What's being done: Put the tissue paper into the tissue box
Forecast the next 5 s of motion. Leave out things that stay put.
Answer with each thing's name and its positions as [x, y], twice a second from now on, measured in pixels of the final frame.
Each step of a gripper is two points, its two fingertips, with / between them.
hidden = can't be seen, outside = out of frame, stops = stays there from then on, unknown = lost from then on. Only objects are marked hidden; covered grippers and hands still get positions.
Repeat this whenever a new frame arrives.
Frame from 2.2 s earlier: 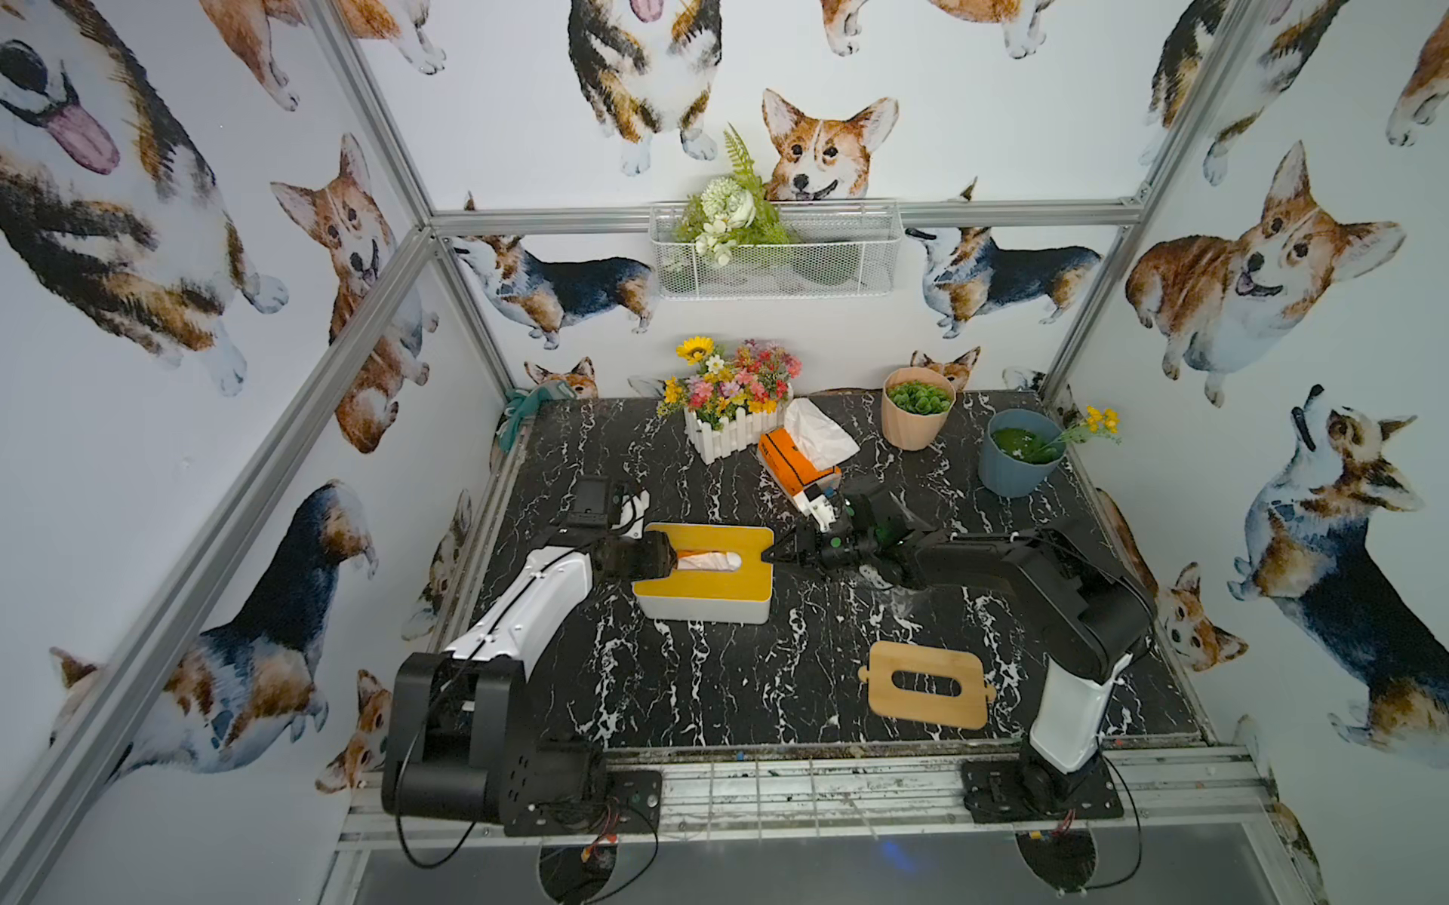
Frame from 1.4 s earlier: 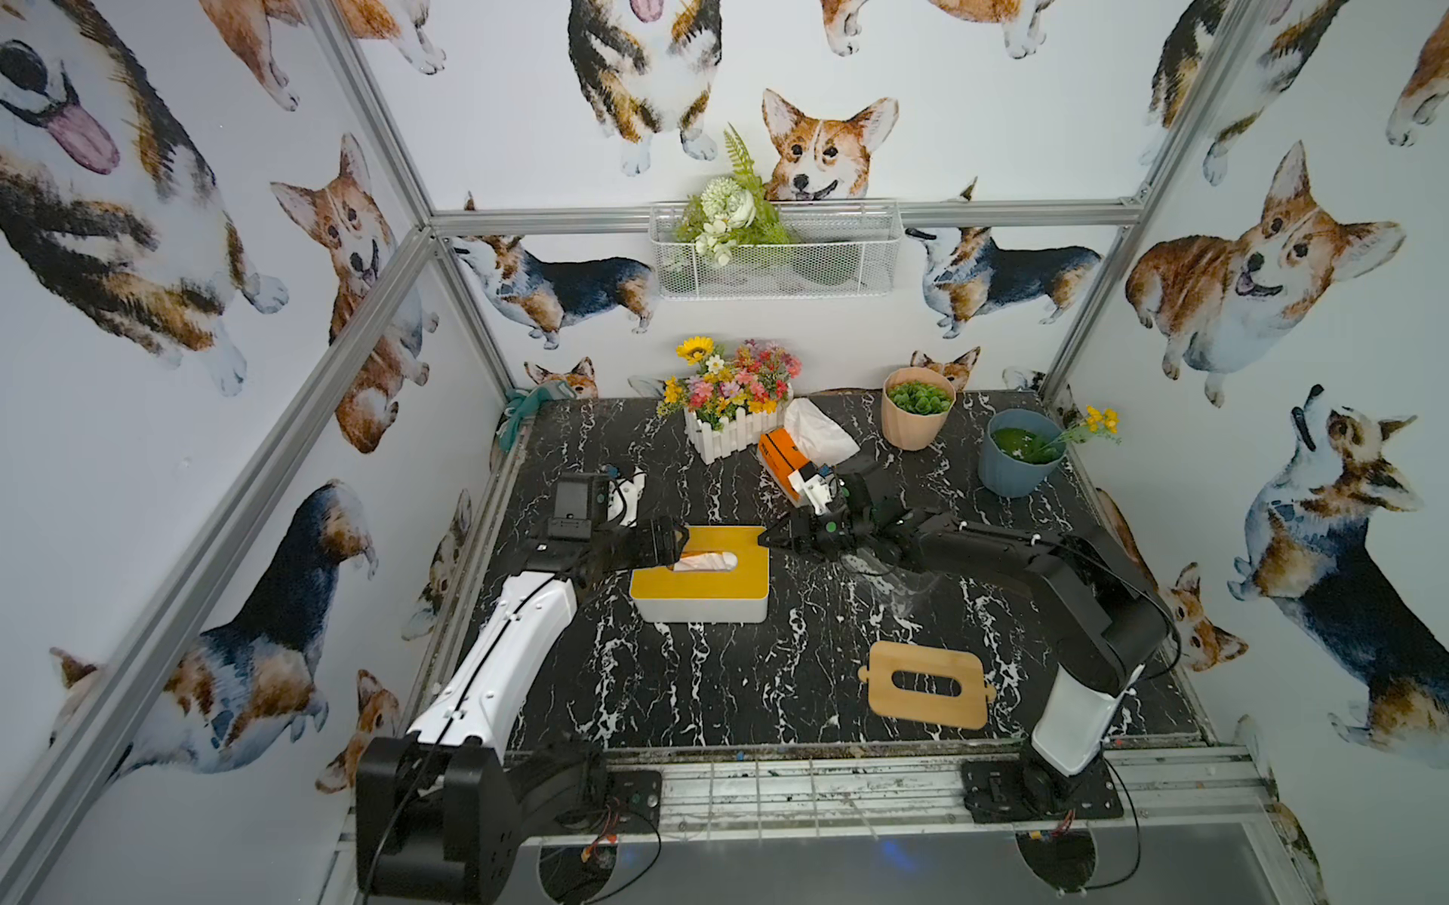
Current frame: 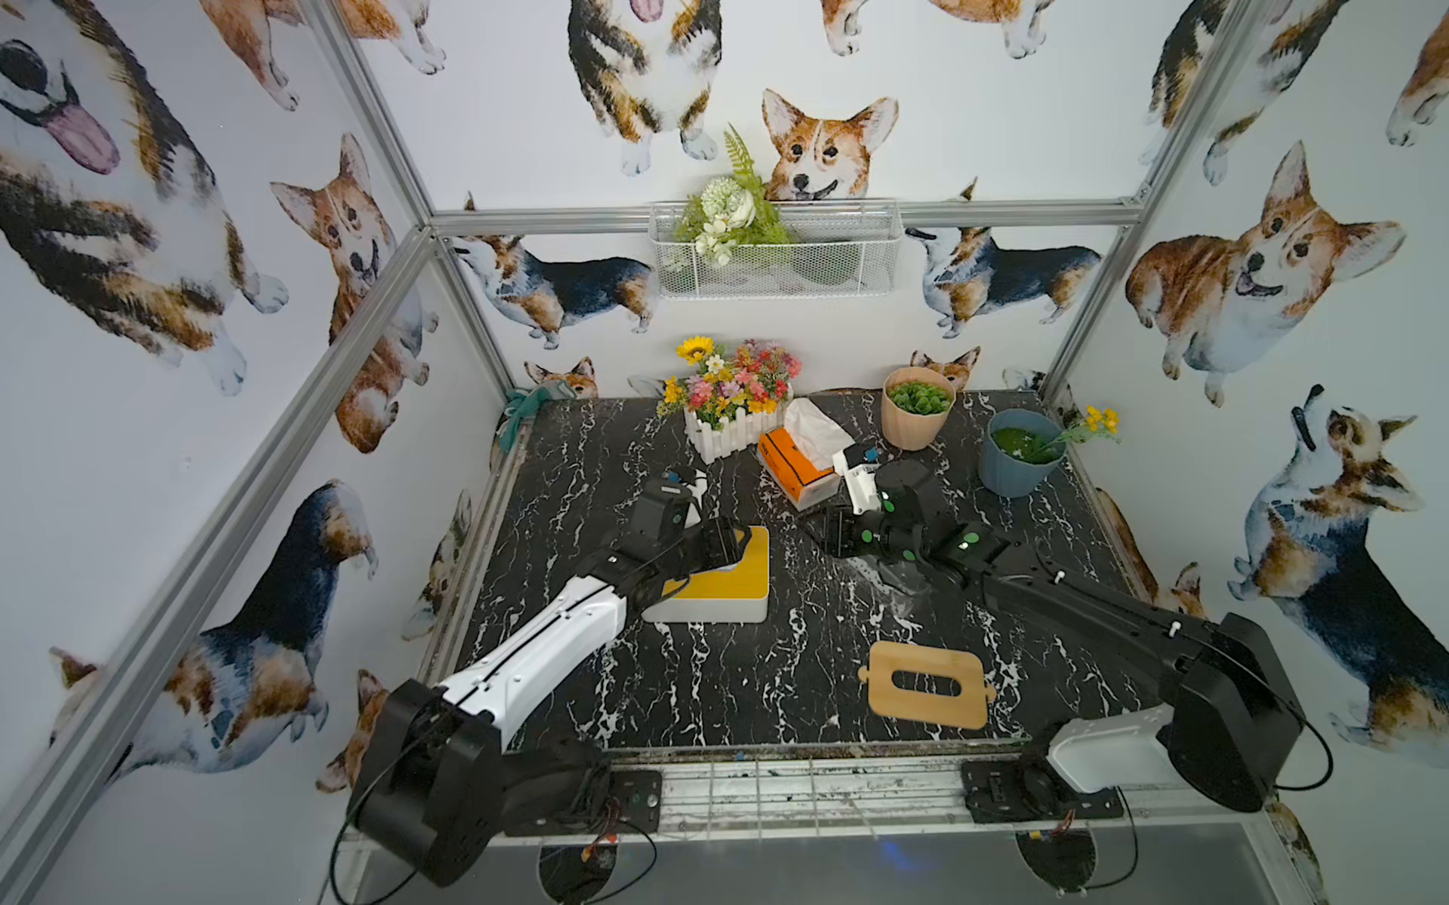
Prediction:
robot's left gripper: [724, 543]/[749, 536] [717, 556]/[742, 549] [721, 563]/[740, 558] [726, 559]/[740, 556] [735, 554]/[736, 554] [728, 546]/[729, 546] [727, 558]/[736, 556] [680, 532]/[709, 525] [622, 559]/[662, 541] [630, 566]/[666, 547] [634, 568]/[670, 549]
robot's right gripper: [800, 521]/[817, 519] [808, 526]/[825, 524] [809, 527]/[826, 526] [807, 530]/[824, 528] [810, 533]/[826, 531] [811, 534]/[827, 533] [807, 537]/[824, 536] [747, 534]/[766, 526] [720, 560]/[737, 550] stops

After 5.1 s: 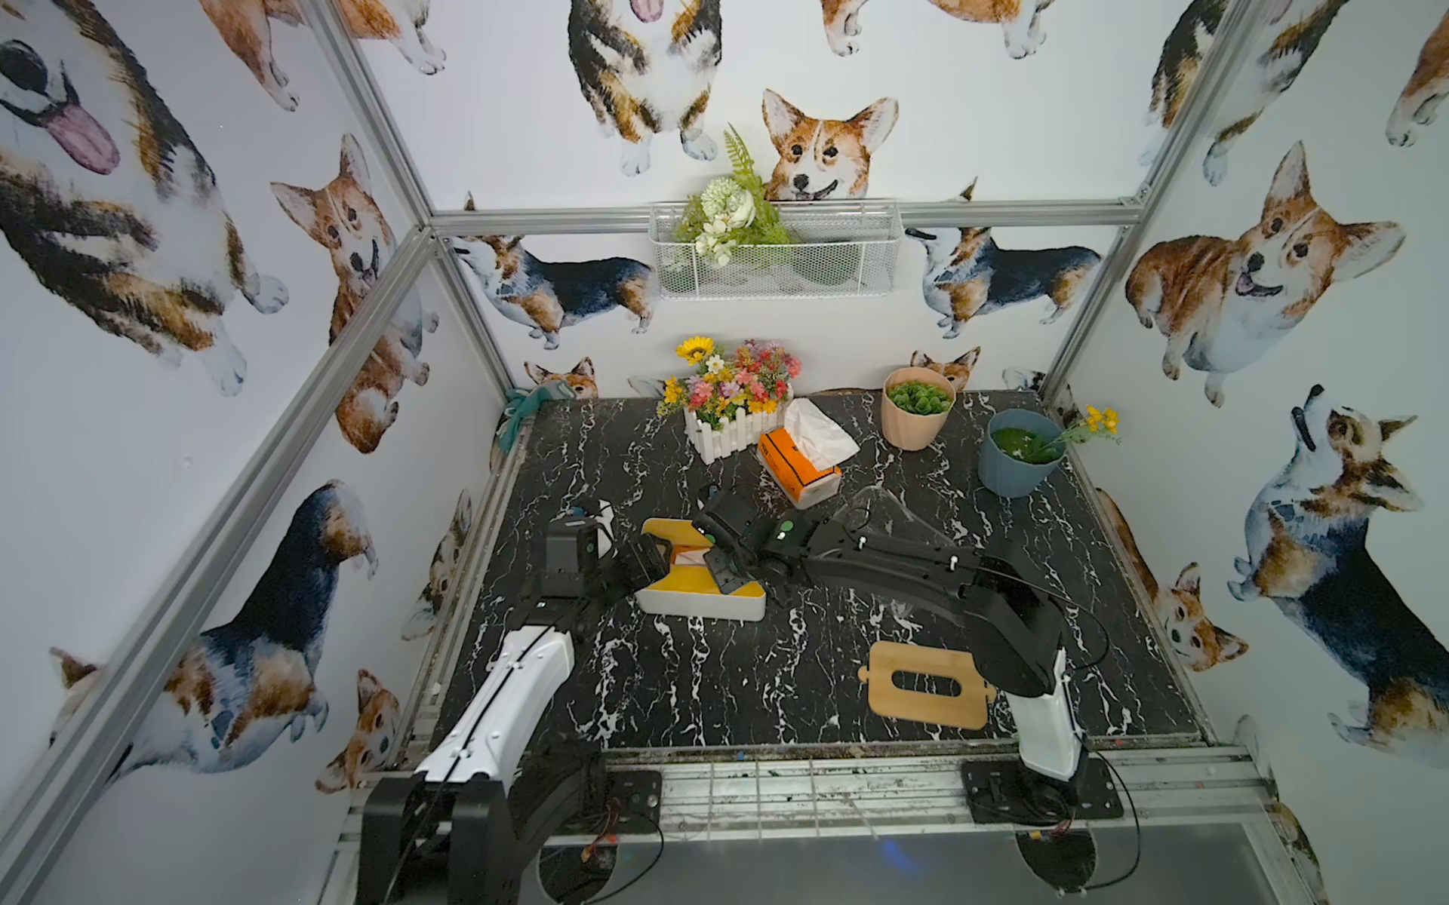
robot's left gripper: [634, 568]/[670, 549] [634, 570]/[670, 550] [636, 572]/[671, 553] [635, 571]/[671, 551] [624, 560]/[663, 541] [607, 561]/[648, 540] [600, 567]/[642, 545] [599, 569]/[642, 547] [599, 571]/[642, 549] [603, 568]/[646, 546] [632, 559]/[659, 536]
robot's right gripper: [723, 558]/[733, 553] [726, 553]/[729, 552] [725, 546]/[726, 546] [713, 544]/[713, 544] [715, 537]/[732, 512] [712, 554]/[714, 519] [709, 568]/[704, 531] [713, 553]/[712, 551] [717, 516]/[717, 515] [710, 513]/[725, 475] [754, 522]/[780, 487]

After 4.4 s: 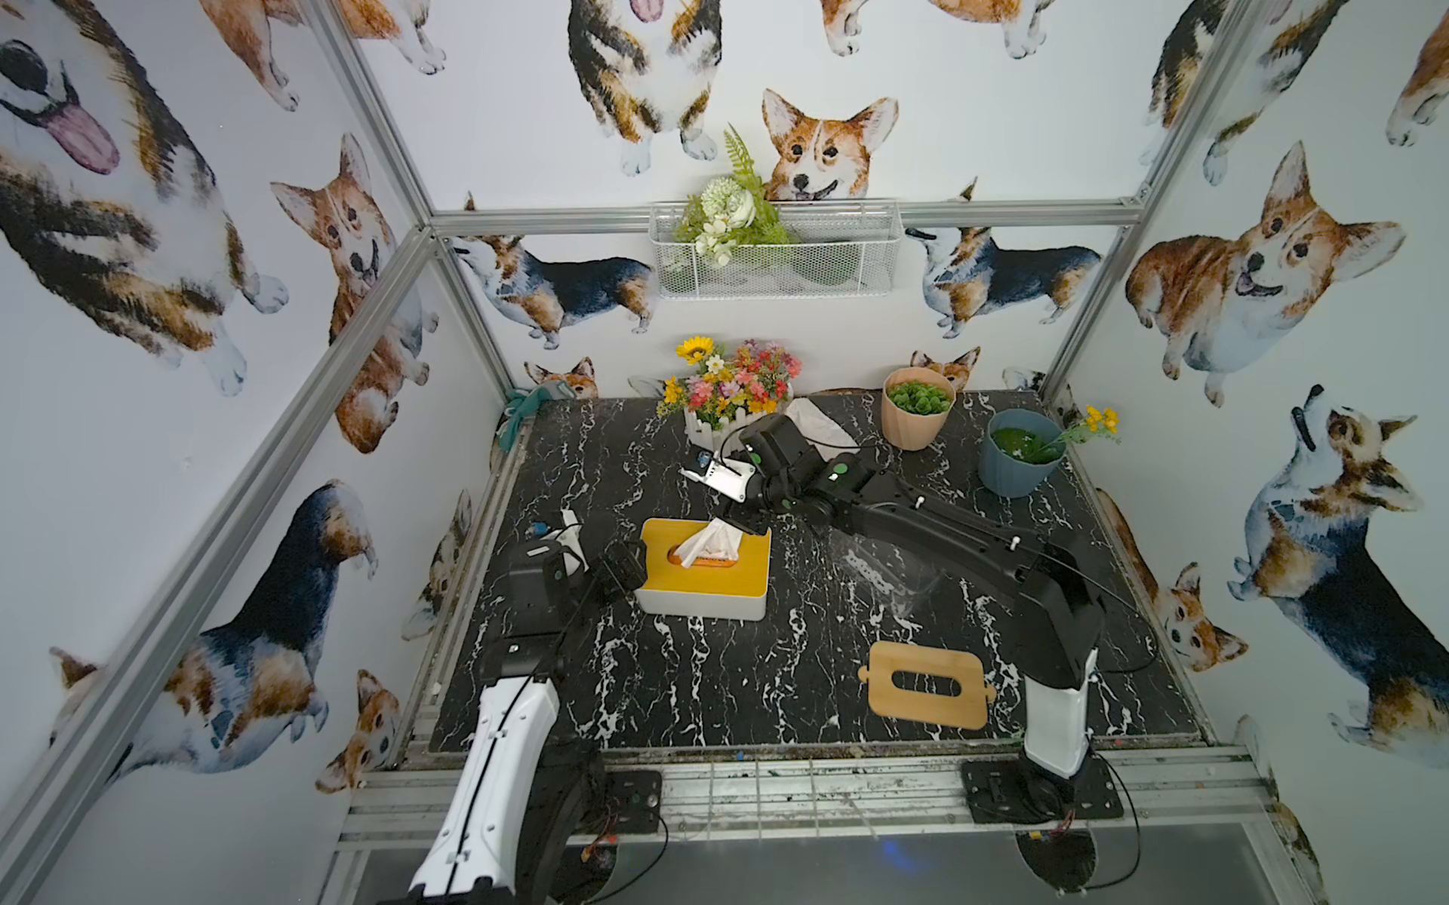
white tissue box with yellow lid: [704, 568] [704, 568] [704, 568] [704, 568] [704, 568] [703, 568] [702, 568] [703, 568] [700, 557] [707, 520] [711, 511]
white tissue sheet: [709, 543] [712, 540] [716, 537] [718, 536] [715, 535] [712, 534] [711, 534] [706, 534] [702, 523] [707, 484] [711, 476]
robot's left gripper: [601, 571]/[644, 548] [624, 555]/[656, 532] [652, 558]/[673, 549] [678, 557]/[700, 553] [684, 545]/[686, 545] [673, 529]/[674, 529] [665, 516]/[679, 514] [620, 562]/[665, 542] [635, 566]/[663, 538] [649, 520]/[678, 494] [650, 528]/[680, 501]
robot's right gripper: [713, 512]/[724, 481] [737, 534]/[762, 493] [797, 514]/[822, 490] [804, 518]/[829, 495] [811, 523]/[836, 499] [808, 546]/[831, 527] [788, 576]/[813, 555] [749, 597]/[781, 588] [728, 579]/[762, 580] [727, 523]/[764, 531] [730, 485]/[768, 487]

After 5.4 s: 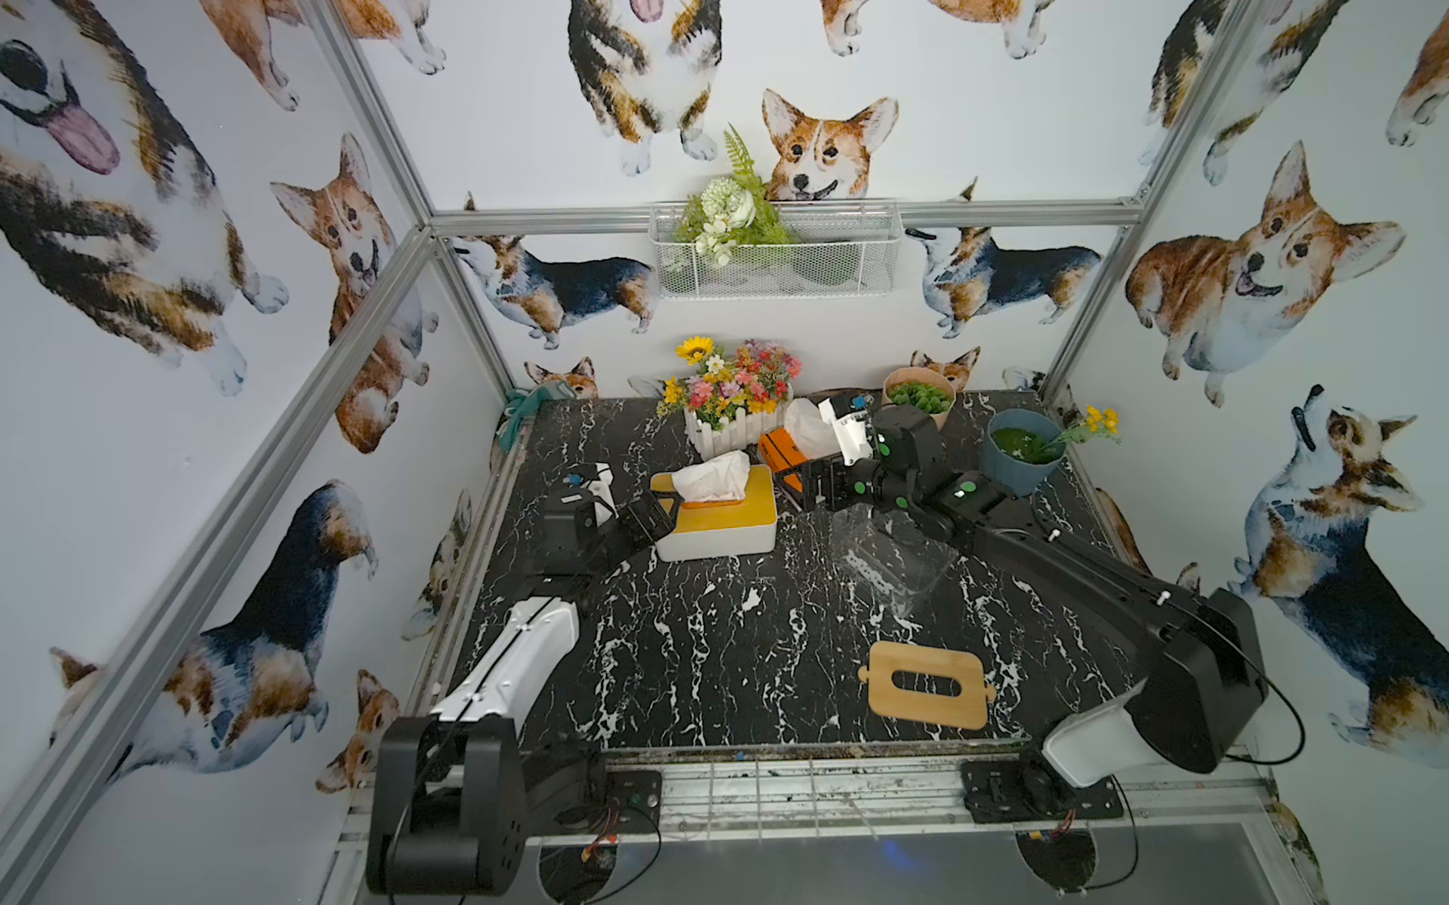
clear plastic box: [892, 554] [892, 554] [892, 554] [835, 576] [779, 598] [746, 614] stops
robot's left gripper: [642, 525]/[677, 502] [625, 508]/[669, 492] [616, 538]/[666, 529] [606, 563]/[657, 554] stops
robot's right gripper: [780, 476]/[822, 462] [828, 534]/[865, 506] [857, 569]/[873, 555] [853, 550]/[854, 549] [762, 624]/[763, 623] [753, 654]/[753, 652] [749, 651]/[748, 626] [780, 593]/[804, 534] [826, 470]/[869, 462] [803, 429]/[847, 426] [790, 451]/[831, 442]

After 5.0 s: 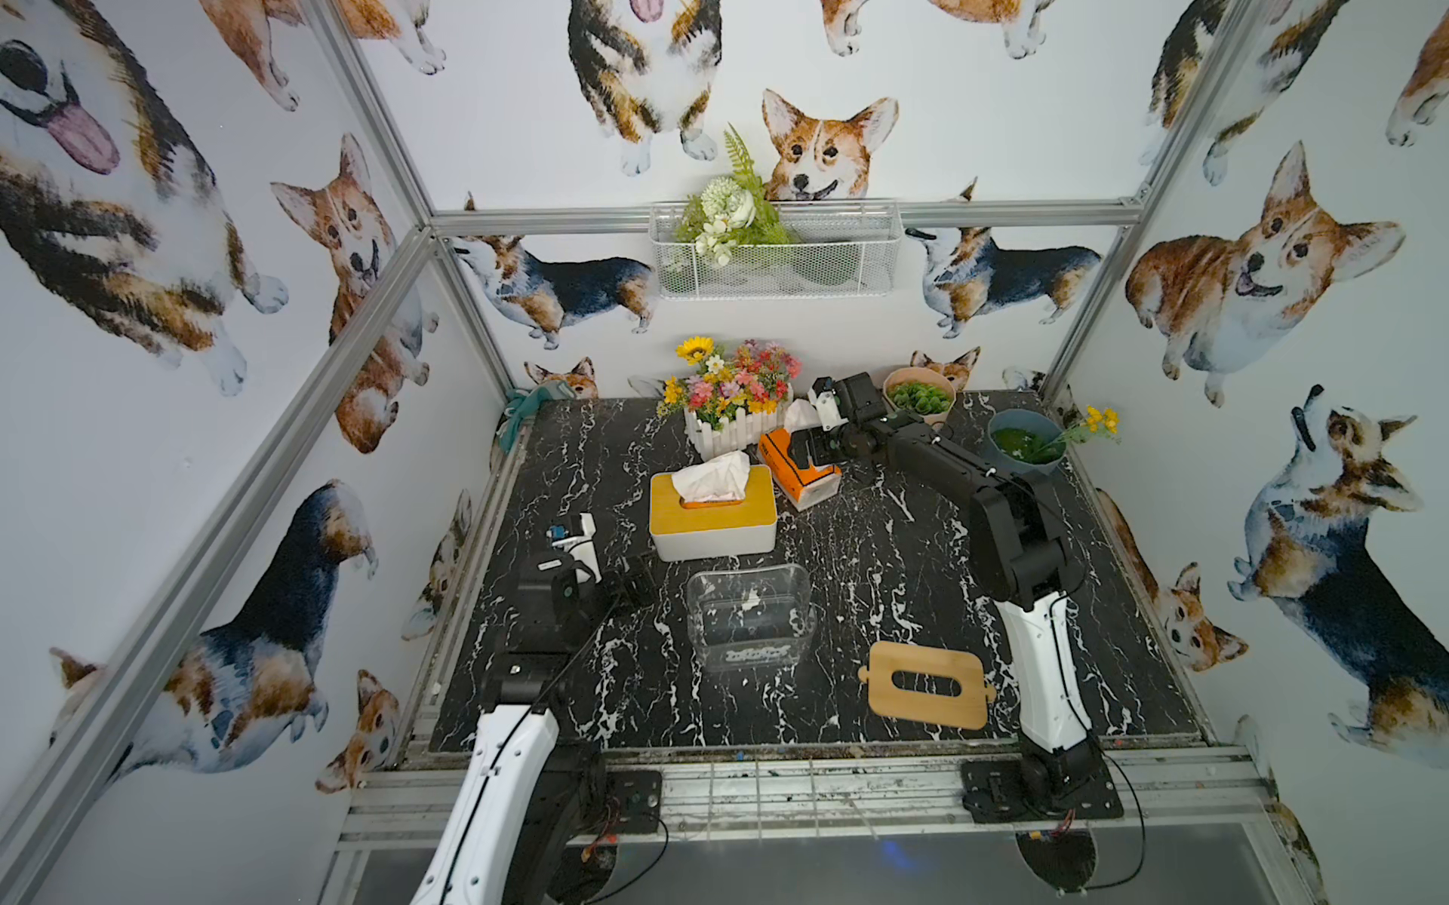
orange tissue pack: [801, 459] [799, 462] [799, 464] [808, 453] [808, 451] [745, 545] [745, 600] [746, 607] [750, 612] stops
robot's right gripper: [790, 451]/[831, 442] [783, 474]/[824, 457] [785, 491]/[825, 471] [801, 485]/[830, 470] [811, 465]/[840, 448] [759, 583]/[768, 542] [773, 630]/[772, 584] [772, 635]/[769, 590] [768, 634]/[765, 571] [759, 604]/[760, 534] [782, 546]/[810, 503]

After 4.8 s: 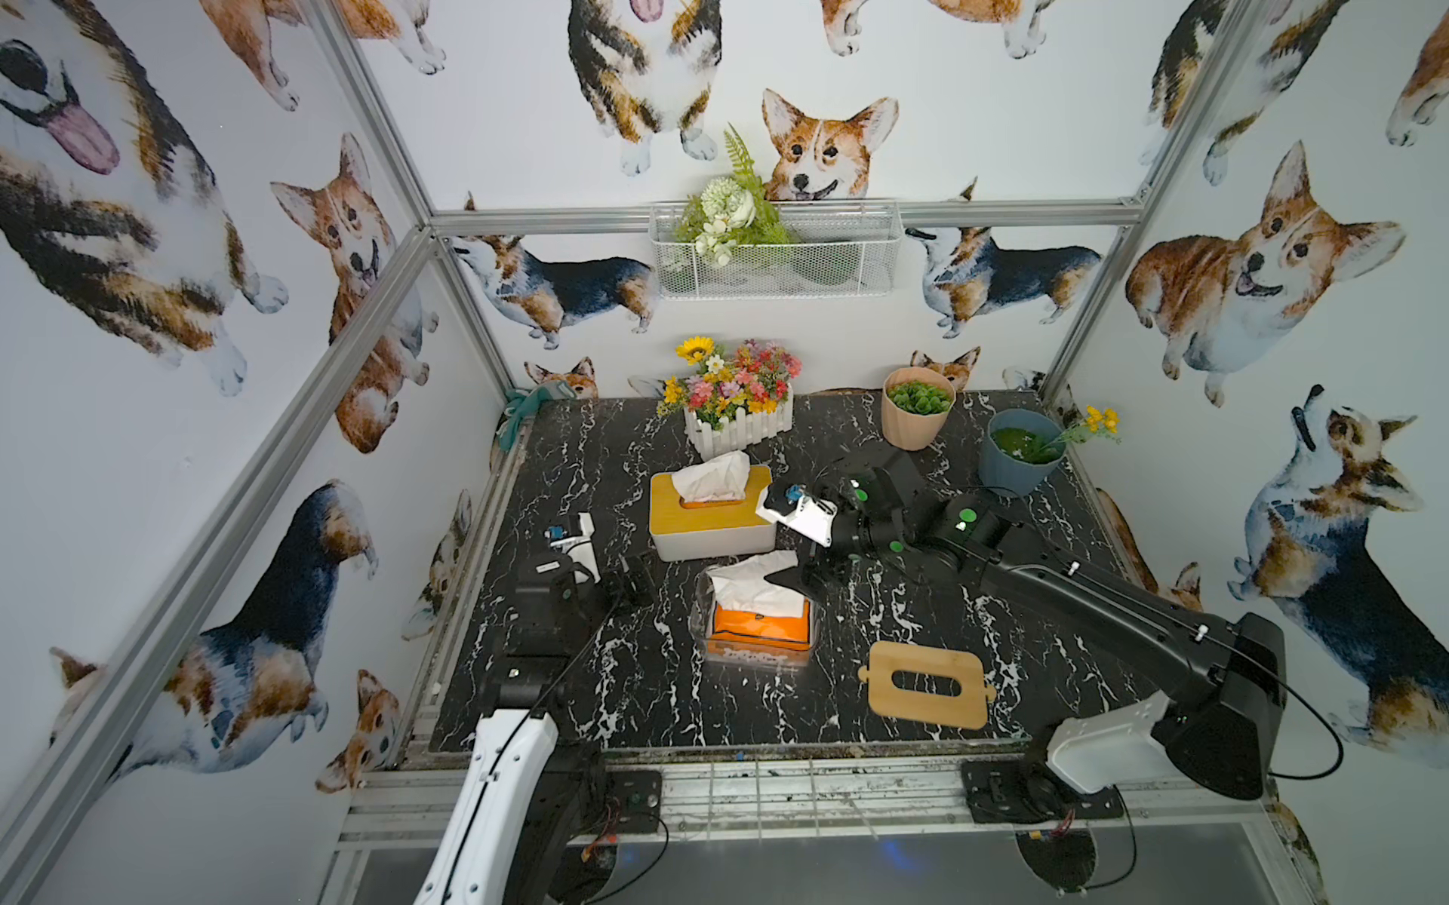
slotted wooden lid: [926, 683] [926, 683] [926, 683] [926, 683] [926, 683] [926, 683] [926, 683] [926, 683] [924, 683] [910, 615] [901, 581]
robot's right gripper: [769, 575]/[784, 512] [774, 544]/[801, 521] [737, 600]/[757, 570] [749, 638]/[765, 615] [735, 647]/[757, 625] [748, 593]/[779, 561] [842, 638]/[884, 617] [864, 680]/[911, 677] [849, 668]/[891, 673] [862, 561]/[894, 585] [868, 509]/[904, 527]

